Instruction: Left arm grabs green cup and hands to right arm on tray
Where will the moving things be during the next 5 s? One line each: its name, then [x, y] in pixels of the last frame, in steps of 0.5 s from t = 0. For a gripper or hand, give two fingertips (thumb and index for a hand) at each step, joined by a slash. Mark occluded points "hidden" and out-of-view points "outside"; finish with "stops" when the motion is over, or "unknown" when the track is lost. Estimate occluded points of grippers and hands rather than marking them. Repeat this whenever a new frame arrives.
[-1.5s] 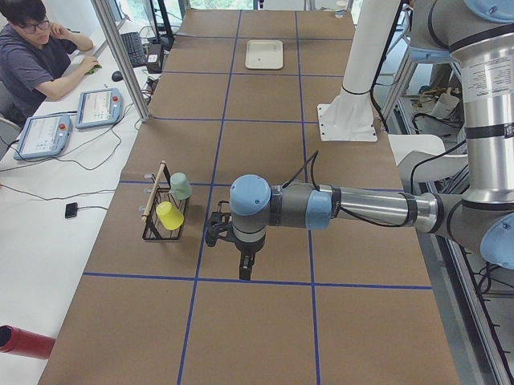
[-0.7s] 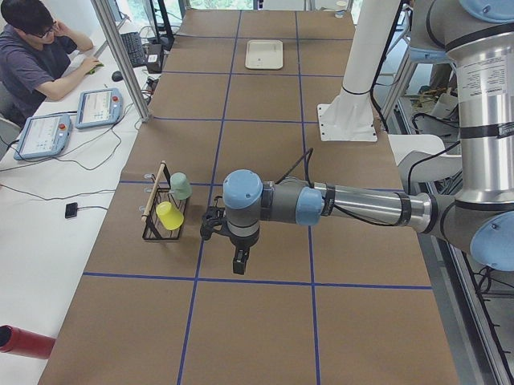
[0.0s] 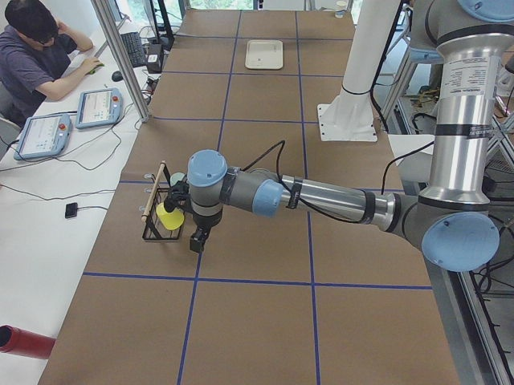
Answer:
robot's left gripper: [200, 248]/[213, 223] [181, 223]/[194, 200] [181, 191]/[191, 170] [185, 172]/[193, 152] [182, 180]/[190, 162] [178, 186]/[187, 168] [177, 188]/[185, 170] [176, 189]/[184, 171] stops

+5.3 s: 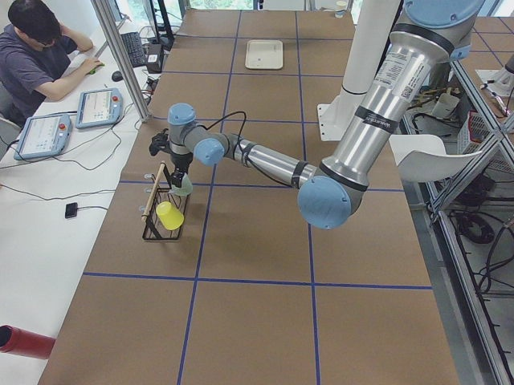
pale green cup: [181, 184] [177, 172] [174, 161] [180, 148] [186, 134] [195, 117] hidden hidden hidden hidden hidden
robot's left gripper: [179, 186]/[185, 174] [176, 175]/[183, 163] [171, 163]/[178, 151] [176, 152]/[181, 139] [188, 139]/[190, 126] [198, 122]/[198, 108] [216, 101]/[215, 85] [238, 84]/[237, 68] [258, 70]/[257, 53] [264, 68]/[262, 52] [268, 60]/[265, 44]
robot's right gripper: [260, 11]/[258, 5] [260, 11]/[258, 5] [260, 11]/[258, 5] [259, 12]/[258, 7] [252, 12]/[253, 9] [248, 17]/[250, 16] [248, 19]/[248, 21] [242, 15]/[241, 20] [242, 19]/[240, 28] [263, 25]/[257, 41] [272, 22]/[266, 41]

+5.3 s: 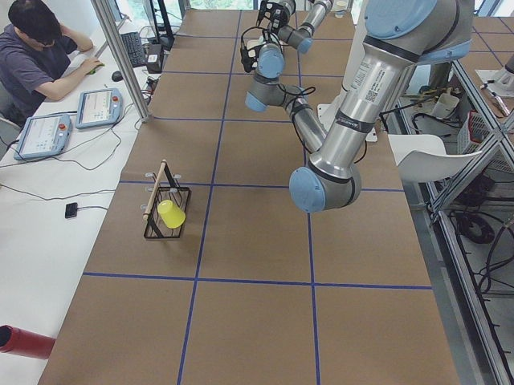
pale green cup: hidden hidden hidden hidden hidden hidden hidden [263, 46] [254, 48] [241, 51] [243, 47]
hand on the left: outside outside outside outside outside outside [89, 25]/[87, 20] [110, 40]/[114, 37] [119, 46]/[125, 45] [121, 48]/[128, 47] [122, 49]/[129, 47]
robot's left gripper: [269, 54]/[267, 38] [272, 51]/[269, 34] [278, 51]/[275, 35] [279, 52]/[276, 36] [279, 52]/[276, 36] [279, 52]/[276, 36] [279, 52]/[276, 33] [275, 59]/[272, 35] [263, 78]/[260, 55] [243, 100]/[241, 78] [223, 128]/[226, 107]
robot's right gripper: [274, 19]/[269, 40] [274, 15]/[270, 38] [272, 13]/[268, 36] [274, 15]/[270, 38] [278, 17]/[274, 40] [279, 25]/[277, 39] [276, 34]/[276, 35] [270, 33]/[270, 34] [254, 44]/[254, 45] [239, 50]/[239, 50] [237, 42]/[237, 42]

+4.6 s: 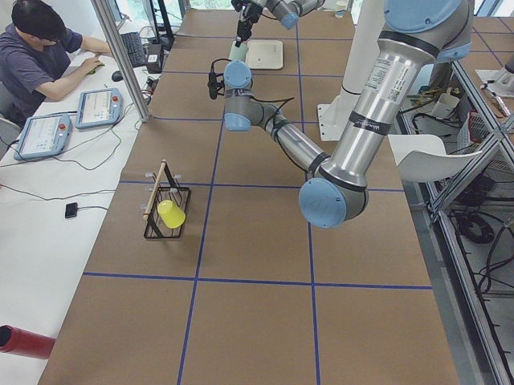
pale green cup: [239, 52] [244, 45] [250, 38] [257, 39] [260, 42] [261, 45] [263, 49] stops
robot's left gripper: [239, 105]/[238, 83] [220, 134]/[223, 113] [202, 174]/[212, 154] [193, 217]/[208, 196] [190, 226]/[207, 204] [191, 227]/[207, 205] [192, 228]/[208, 206] [193, 231]/[209, 209] [193, 239]/[208, 215] [219, 273]/[229, 245] [238, 294]/[244, 264]
robot's right gripper: [237, 49]/[237, 49] [239, 41]/[239, 41] [248, 39]/[249, 39] [256, 40]/[256, 40] [261, 49]/[261, 49] [262, 54]/[262, 48] [260, 49]/[260, 40] [255, 31]/[254, 22] [256, 10]/[254, 2] [262, 4]/outside [265, 3]/outside

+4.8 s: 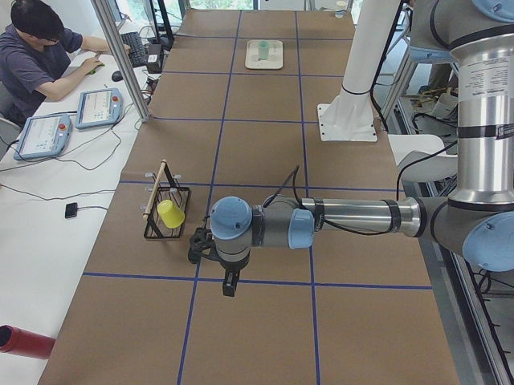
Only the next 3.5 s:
robot's left gripper: [232, 288]/[239, 258] [241, 296]/[245, 265] [242, 295]/[243, 264] [239, 289]/[241, 258] [238, 284]/[241, 253] stops

